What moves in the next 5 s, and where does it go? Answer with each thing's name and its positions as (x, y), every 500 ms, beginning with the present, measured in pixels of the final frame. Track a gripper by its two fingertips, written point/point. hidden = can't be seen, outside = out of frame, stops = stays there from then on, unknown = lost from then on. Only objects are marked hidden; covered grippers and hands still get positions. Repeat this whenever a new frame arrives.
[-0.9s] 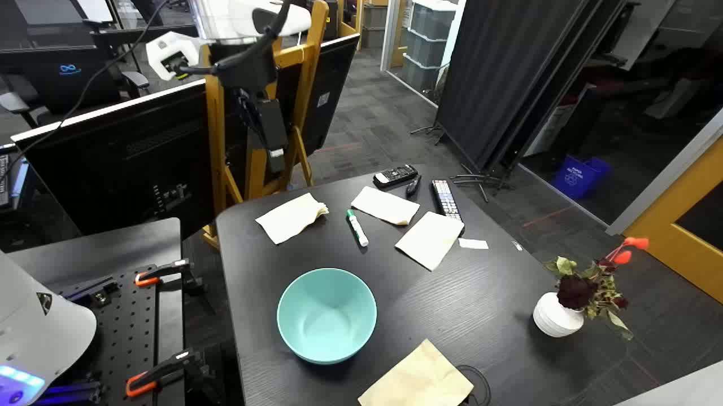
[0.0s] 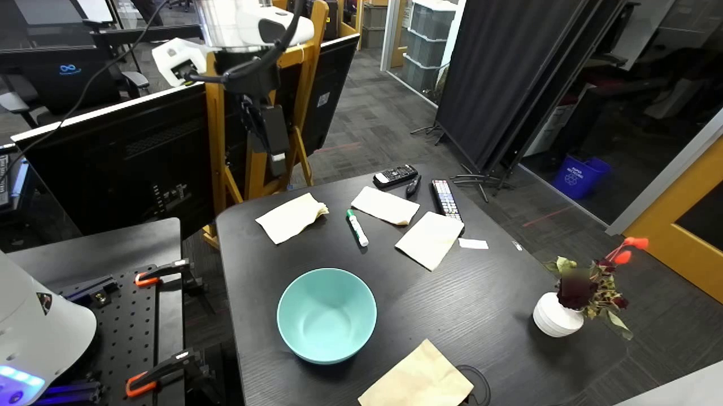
gripper: (282, 171)/(263, 151) (304, 166)/(274, 152) (325, 166)/(286, 159) (326, 167)/(287, 161) (341, 185)/(302, 181) (352, 200)/(314, 196) (357, 211)/(321, 208) (372, 216)/(337, 213) (382, 218)/(347, 214) (380, 224)/(346, 220) (374, 227)/(350, 224)

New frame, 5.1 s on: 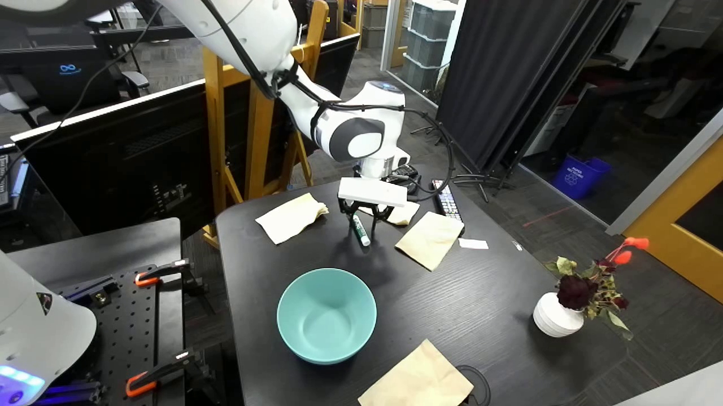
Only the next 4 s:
green and white marker: (359, 228) (363, 225) (355, 226) (346, 227) (329, 243) (307, 270) (300, 291) (316, 308) (332, 323)
gripper: (373, 227)/(352, 224) (368, 226)/(361, 225) (378, 217)/(371, 216) (366, 217)/(359, 214) (328, 238)/(321, 234) (302, 272)/(296, 266) (302, 295)/(297, 288) (312, 302)/(307, 295) (321, 316)/(306, 292)

